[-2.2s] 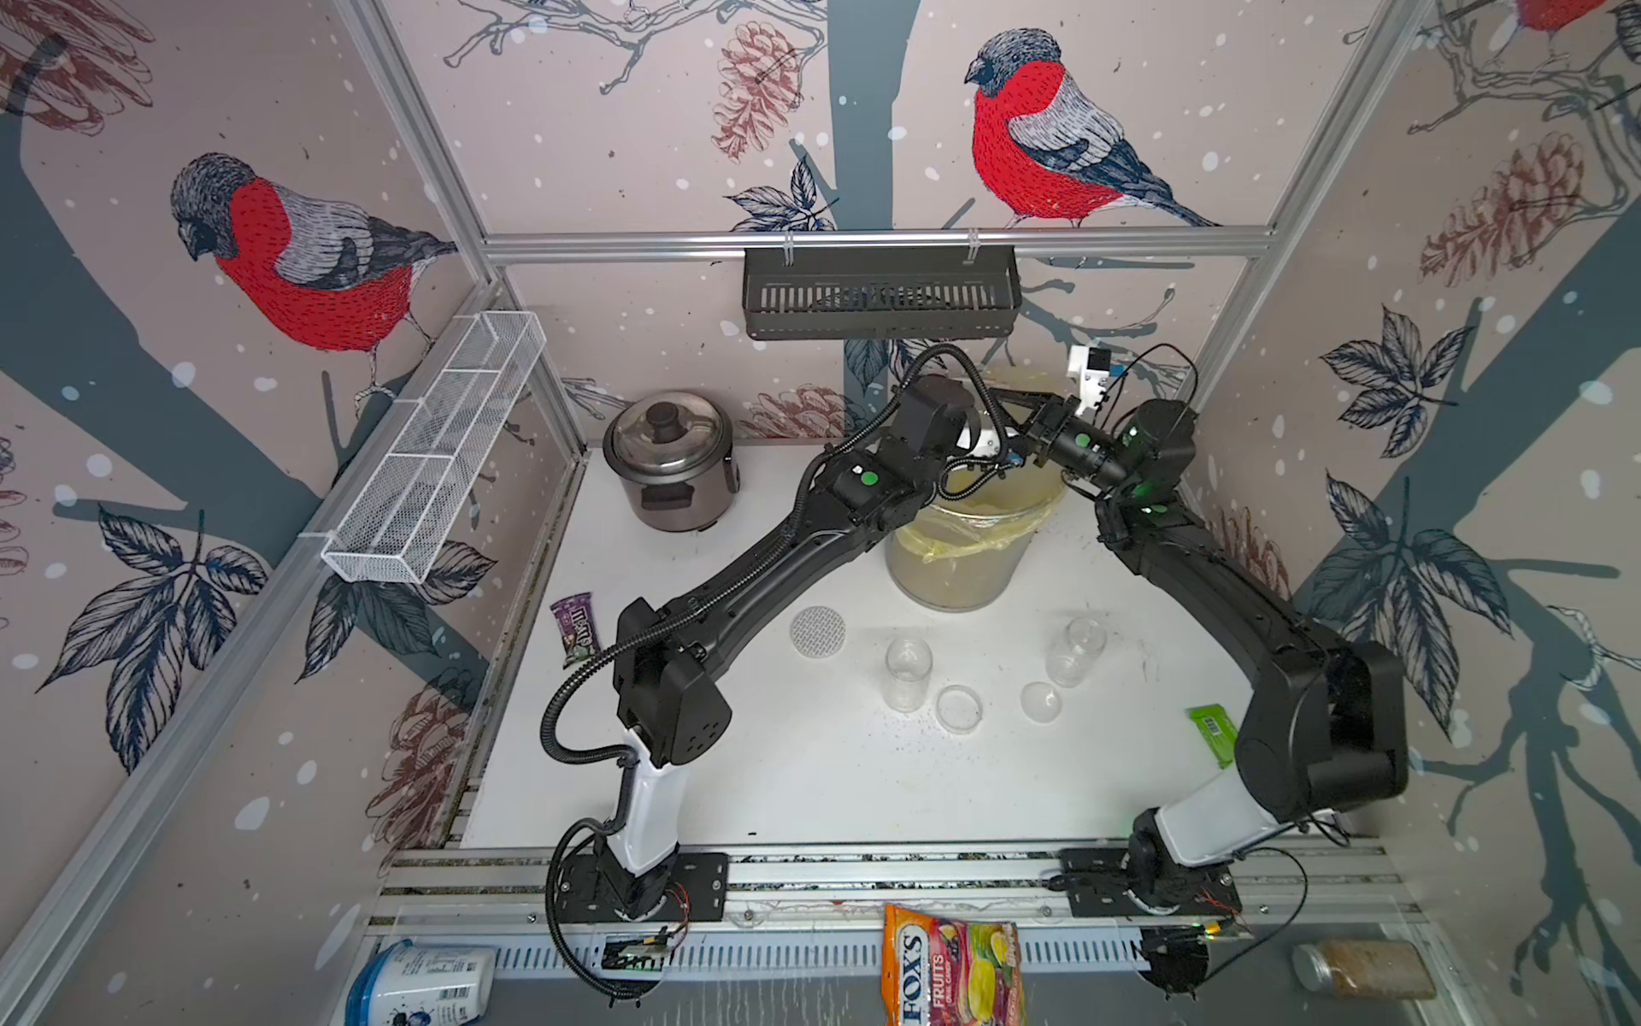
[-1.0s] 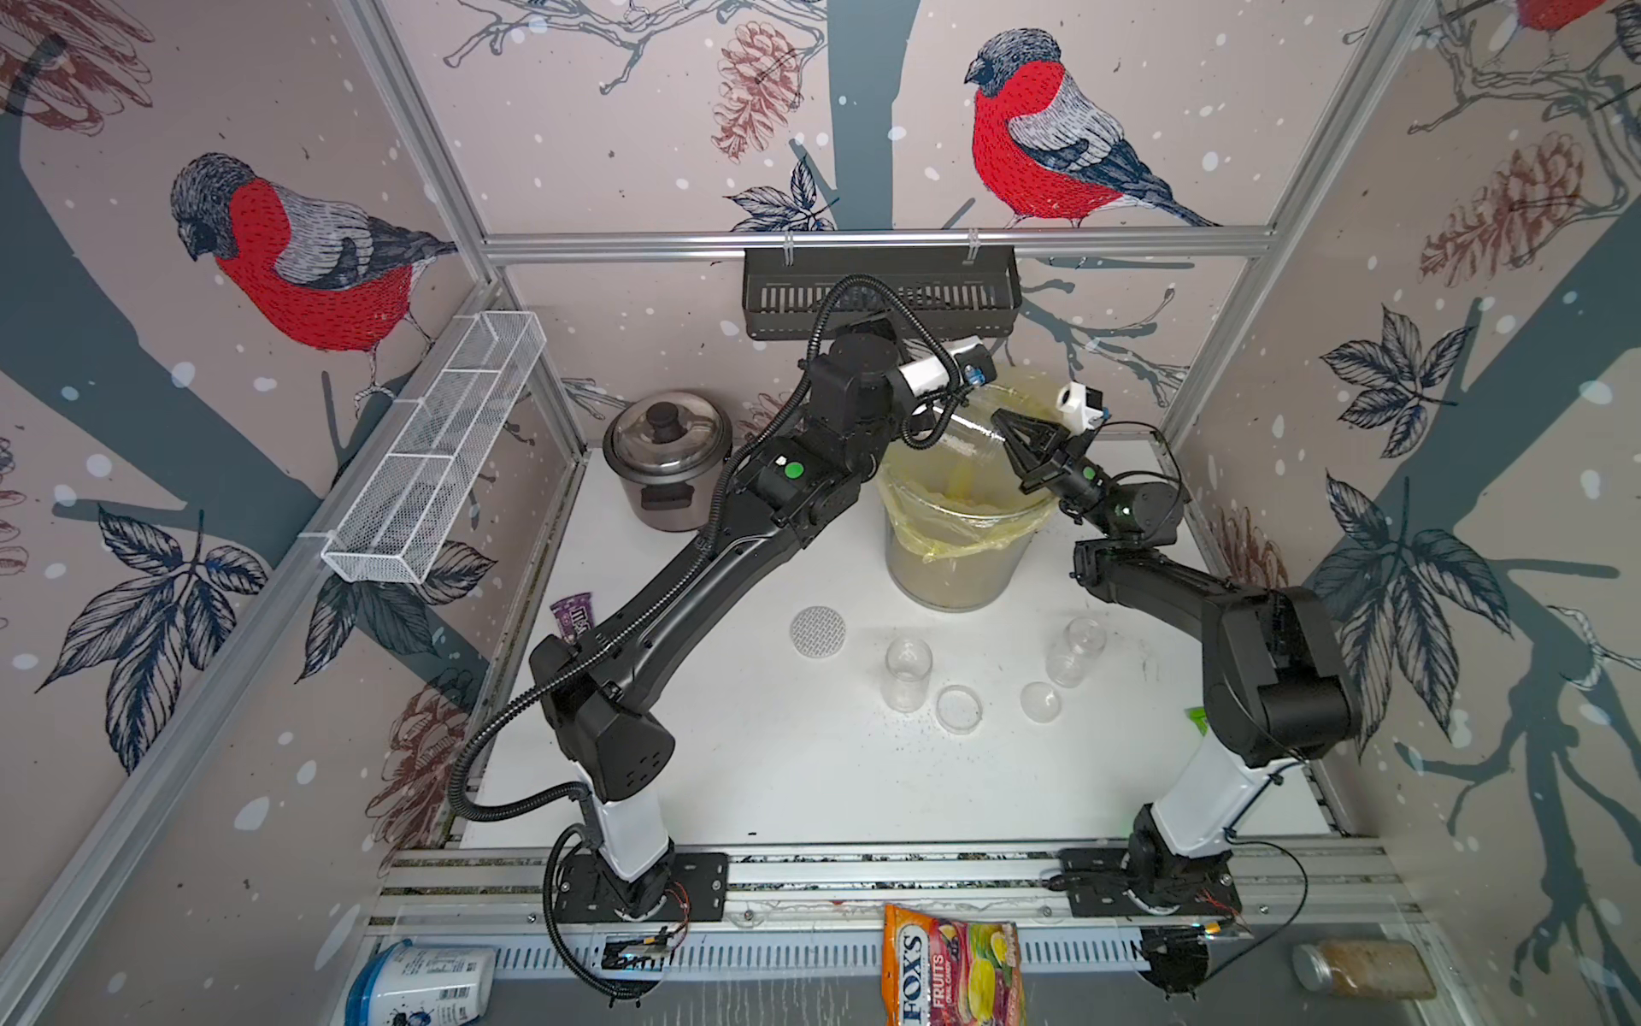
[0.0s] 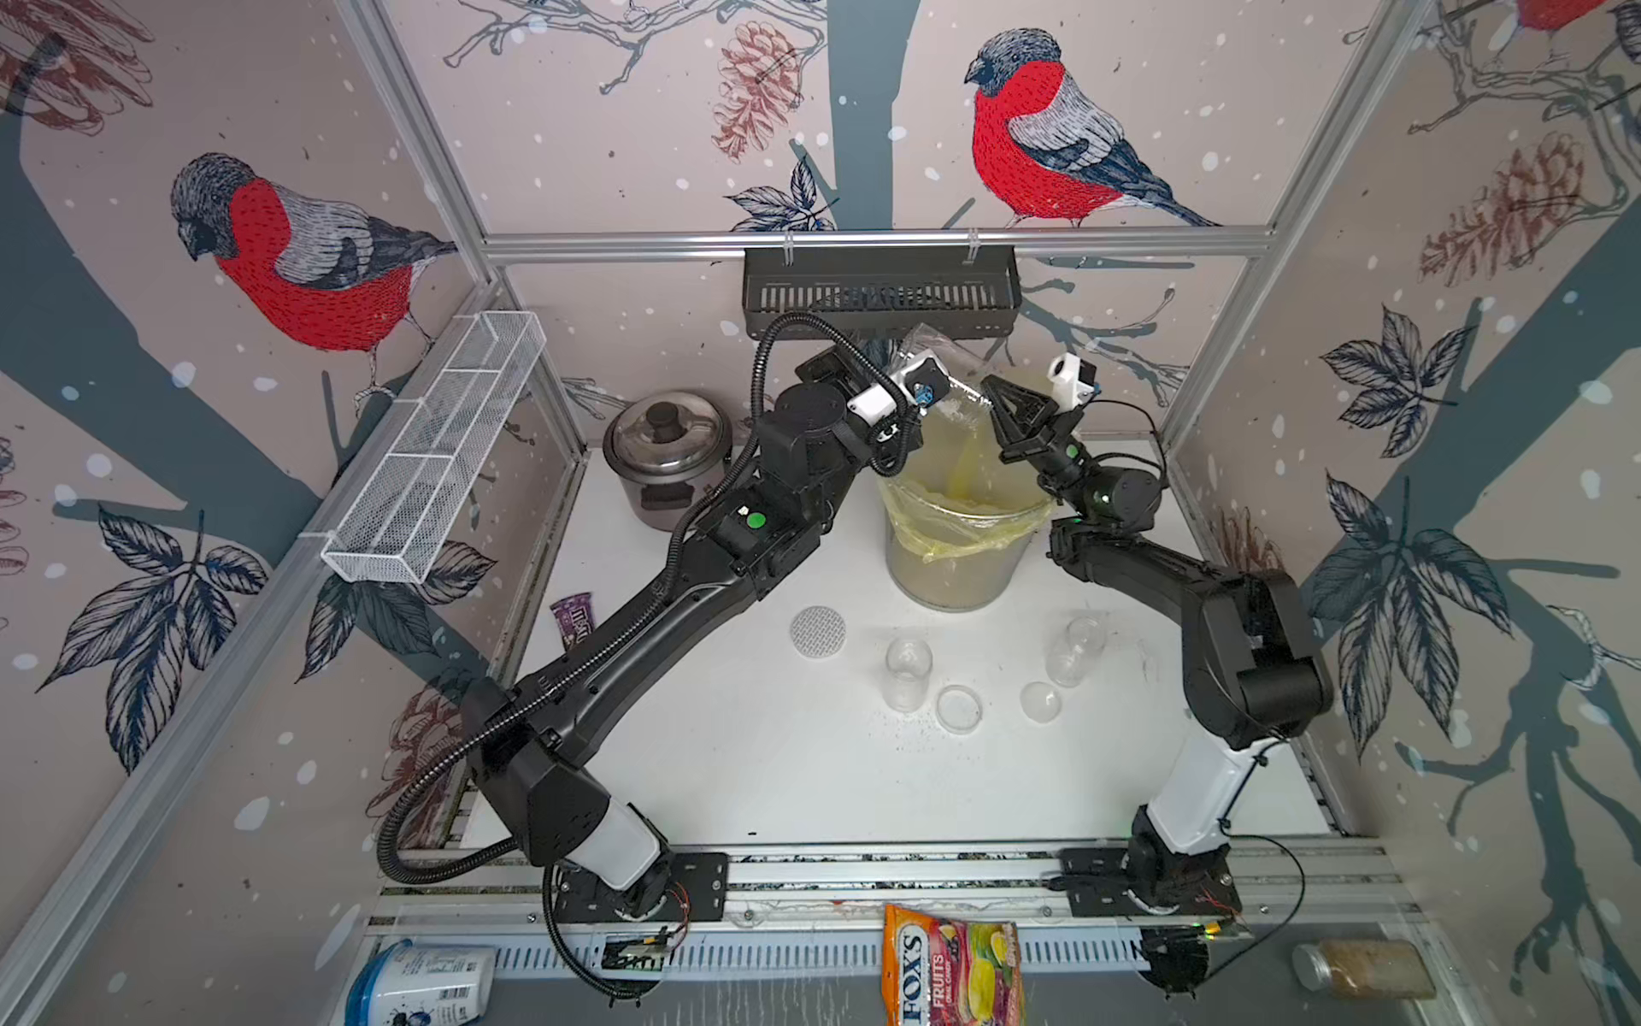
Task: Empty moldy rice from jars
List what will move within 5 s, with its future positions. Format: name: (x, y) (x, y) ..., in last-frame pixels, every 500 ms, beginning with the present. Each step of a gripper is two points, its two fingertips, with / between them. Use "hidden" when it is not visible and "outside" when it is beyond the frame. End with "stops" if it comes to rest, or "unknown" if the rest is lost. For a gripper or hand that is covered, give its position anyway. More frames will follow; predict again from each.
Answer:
clear plastic jar: (949, 377) (947, 380) (961, 380) (964, 386) (951, 390) (945, 386) (950, 396) (949, 398) (946, 395) (922, 406) (877, 440)
robot's left gripper: (855, 334)/(908, 396) (853, 337)/(905, 400) (845, 336)/(898, 399) (854, 340)/(905, 403) (856, 345)/(904, 408) (850, 347)/(898, 410) (844, 341)/(896, 405) (839, 348)/(890, 411) (836, 353)/(887, 416) (829, 378)/(875, 442) (838, 401)/(883, 467)
robot's right gripper: (989, 380)/(986, 381) (996, 380)/(993, 381) (994, 391)/(991, 392) (998, 389)/(996, 390) (990, 403)/(988, 404) (986, 403)/(984, 404) (988, 407)/(986, 407) (982, 384)/(979, 385) (966, 398)/(964, 399) (959, 363)/(959, 363) (896, 438)/(898, 438)

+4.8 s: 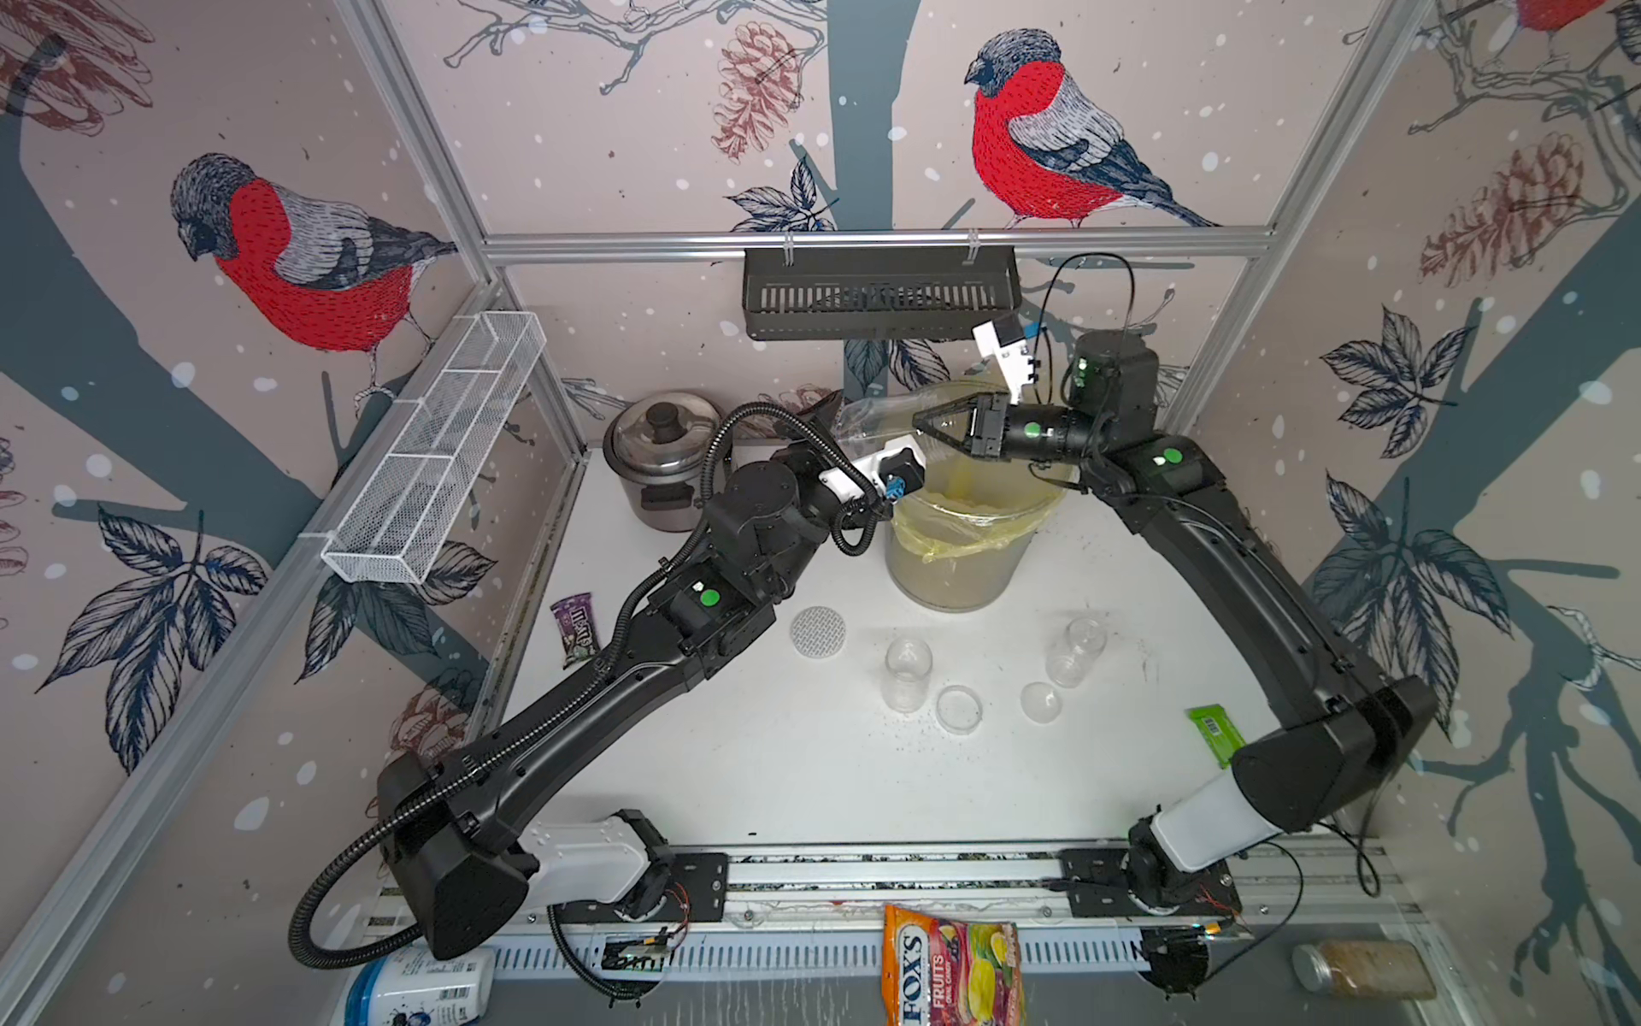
clear plastic jar: (890, 426) (859, 462) (826, 539) (787, 592) (761, 633) (759, 646) (764, 645) stops
robot's left gripper: (839, 392)/(885, 457) (825, 435)/(870, 499) (707, 465)/(787, 507) (627, 491)/(721, 506) (537, 551)/(637, 529) (529, 585)/(624, 556) (544, 585)/(637, 558) (539, 583)/(634, 556) (604, 547)/(694, 535) (598, 558)/(682, 540) (586, 585)/(655, 559)
robot's right gripper: (915, 419)/(916, 419) (872, 467)/(875, 466) (835, 550)/(837, 548) (790, 609)/(793, 606) (755, 634)/(758, 632) (743, 654)/(746, 651) (735, 659)/(755, 642) (710, 646)/(767, 603) (851, 530)/(923, 504) (1117, 506)/(1197, 532) (1183, 551)/(1251, 593)

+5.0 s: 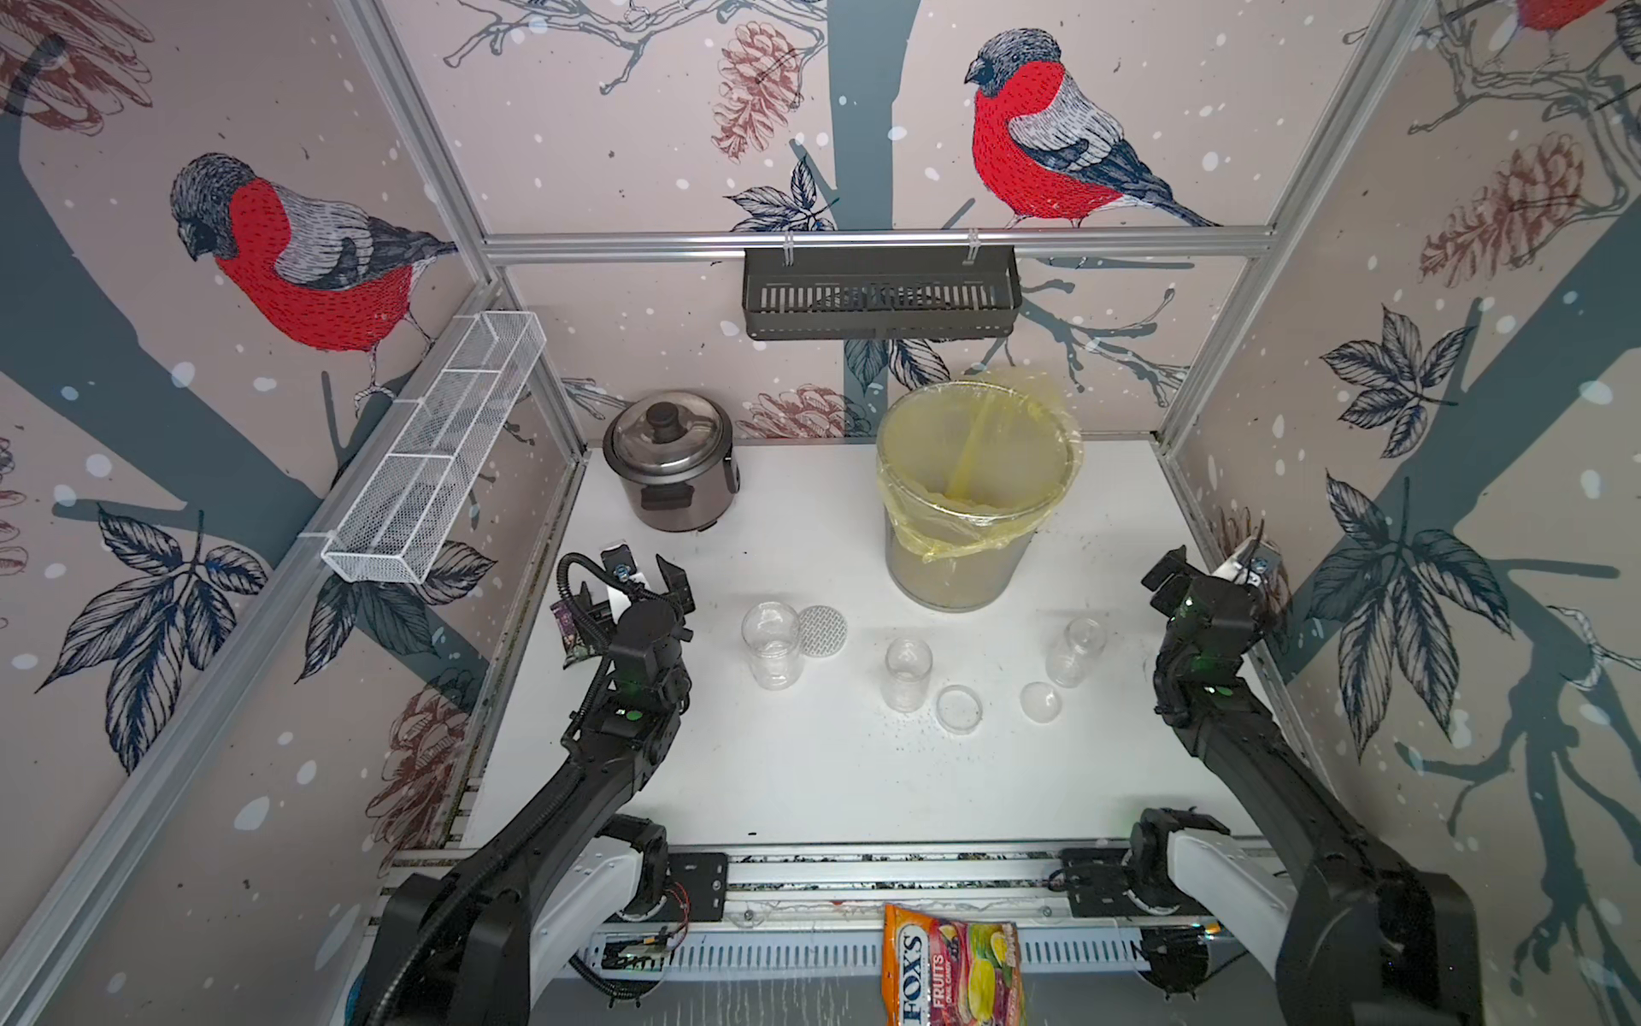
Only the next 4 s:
robot's left gripper: (586, 585)/(655, 559) (603, 601)/(668, 584) (620, 601)/(684, 588) (621, 587)/(685, 573) (620, 586)/(684, 571) (620, 587)/(684, 572) (620, 587)/(683, 572) (619, 586)/(683, 571) (627, 598)/(692, 588)
robot's right gripper: (1183, 551)/(1251, 593) (1135, 583)/(1199, 615) (1120, 573)/(1186, 600) (1106, 569)/(1173, 592) (1110, 568)/(1177, 592) stops

